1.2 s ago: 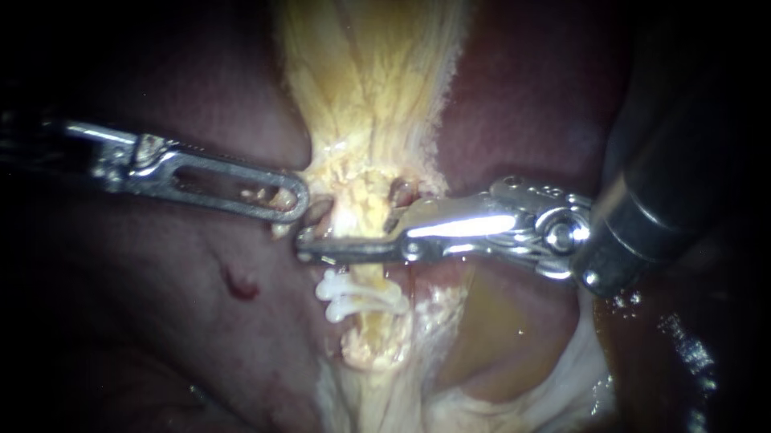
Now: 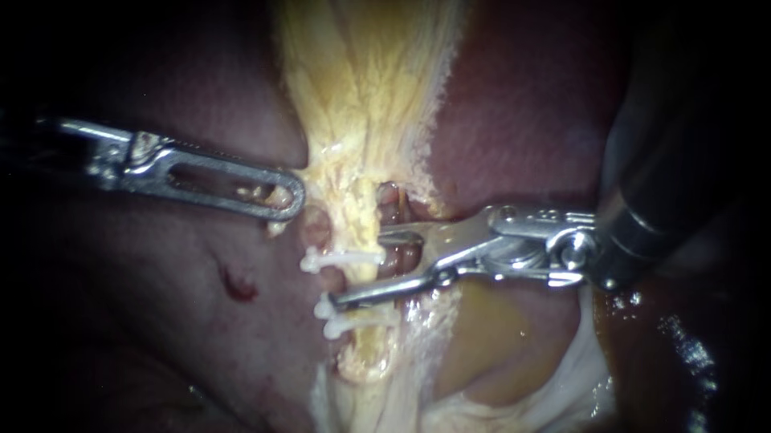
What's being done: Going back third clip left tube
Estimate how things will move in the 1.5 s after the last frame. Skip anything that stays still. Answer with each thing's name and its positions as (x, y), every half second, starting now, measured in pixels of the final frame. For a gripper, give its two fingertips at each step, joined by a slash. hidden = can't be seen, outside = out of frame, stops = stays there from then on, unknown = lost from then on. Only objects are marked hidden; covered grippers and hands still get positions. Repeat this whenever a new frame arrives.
white surgical clip: (342, 259) (342, 263) (343, 265) (366, 259)
yellowish duct tube: (359, 272) (358, 274) (358, 274) (377, 272)
left gripper: (304, 197)/(296, 204) (302, 197)/(295, 204) (305, 197)/(298, 204) (366, 208)/(358, 216)
right gripper: (330, 302)/(358, 237) (422, 300)/(418, 229) (494, 277)/(487, 200) (493, 280)/(485, 202)

